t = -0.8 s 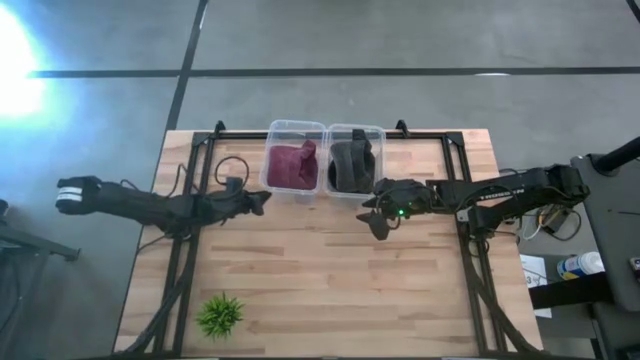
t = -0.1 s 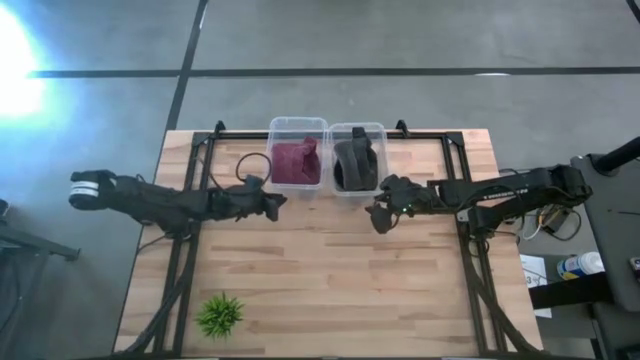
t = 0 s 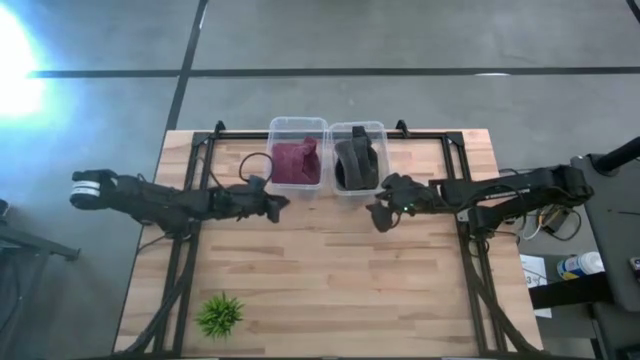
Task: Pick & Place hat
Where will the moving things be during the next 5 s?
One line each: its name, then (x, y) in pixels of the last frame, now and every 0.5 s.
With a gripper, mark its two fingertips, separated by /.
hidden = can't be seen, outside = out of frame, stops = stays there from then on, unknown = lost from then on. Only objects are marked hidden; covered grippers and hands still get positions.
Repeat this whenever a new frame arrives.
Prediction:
robot's left gripper: (286, 197)/(290, 199) (287, 200)/(290, 202) (287, 199)/(290, 202) (286, 200)/(289, 202) (286, 200)/(289, 202) (286, 200)/(289, 202) (286, 224)/(287, 227) (262, 225)/(258, 229) (250, 212)/(247, 218) stops
robot's right gripper: (366, 207)/(374, 197) (360, 203)/(369, 192) (358, 202)/(363, 191) (402, 203)/(411, 195) (395, 182)/(409, 177) (387, 185)/(399, 179) (394, 206)/(397, 194) (400, 232)/(396, 220) (413, 229)/(405, 217) stops

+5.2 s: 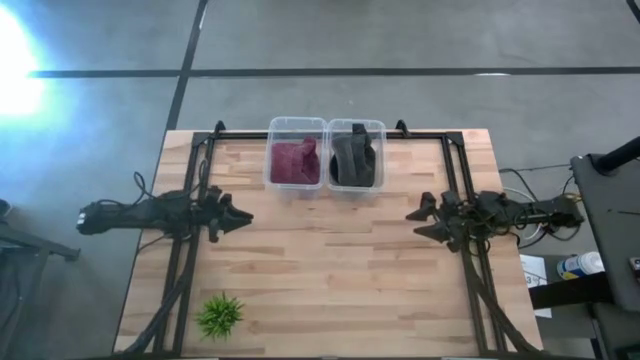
robot's right gripper: (414, 230)/(406, 218) (414, 224)/(407, 213) (410, 207)/(406, 196) (408, 208)/(405, 197) (408, 208)/(404, 197) (407, 208)/(404, 197) (407, 208)/(404, 197) (407, 208)/(404, 197) (410, 218)/(406, 203) (407, 225)/(404, 209) (407, 225)/(404, 209)

